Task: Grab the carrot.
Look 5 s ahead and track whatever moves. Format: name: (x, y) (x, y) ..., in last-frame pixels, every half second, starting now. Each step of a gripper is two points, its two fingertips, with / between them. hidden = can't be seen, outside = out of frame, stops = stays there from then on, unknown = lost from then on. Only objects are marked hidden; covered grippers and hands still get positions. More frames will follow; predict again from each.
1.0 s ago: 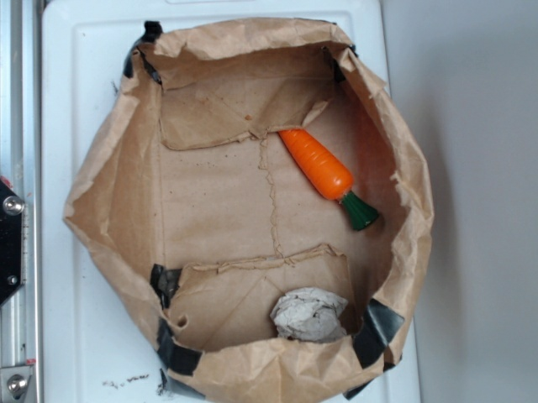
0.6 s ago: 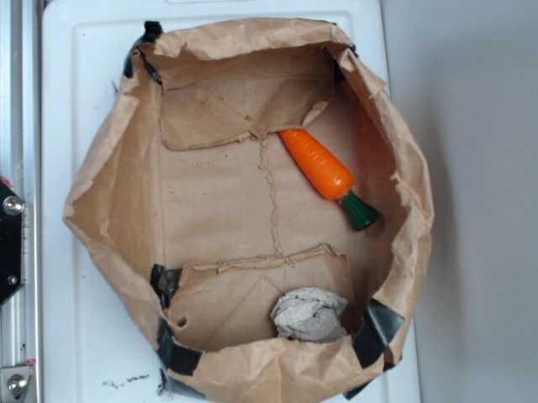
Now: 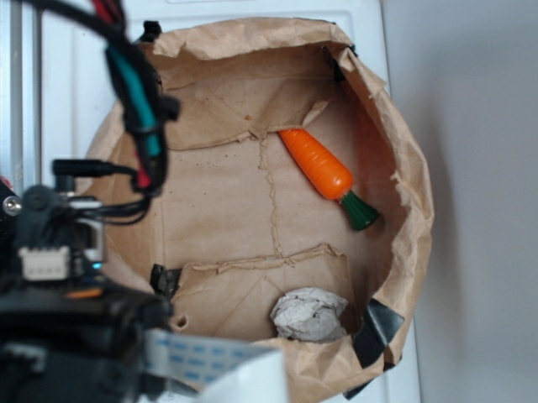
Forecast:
black robot gripper: (88, 361)/(113, 281) (165, 358)/(187, 274) (182, 357)/(203, 273) (247, 278)/(299, 216) (284, 218)/(345, 164) (295, 218)/(353, 166) (266, 228)/(321, 176) (194, 220)/(249, 166) (185, 212)/(238, 160) (216, 207)/(271, 156) (319, 189)/(370, 144)

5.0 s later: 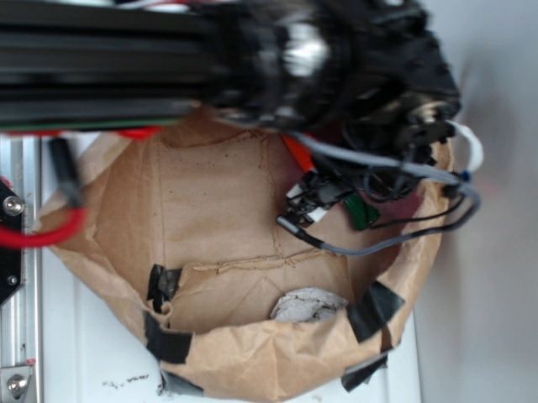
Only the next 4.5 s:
orange toy carrot: (325, 175) (325, 175) (324, 176) (324, 176) (324, 181) (322, 186) (317, 191) (308, 196) (300, 199) (291, 182)
black robot gripper: (319, 189)/(370, 144) (274, 178)/(324, 133) (262, 166)/(309, 122) (269, 171)/(316, 130) (275, 185)/(320, 145) (277, 195)/(322, 157) (281, 192)/(318, 161) (277, 189)/(309, 164) (264, 190)/(300, 164) (255, 179)/(291, 146)

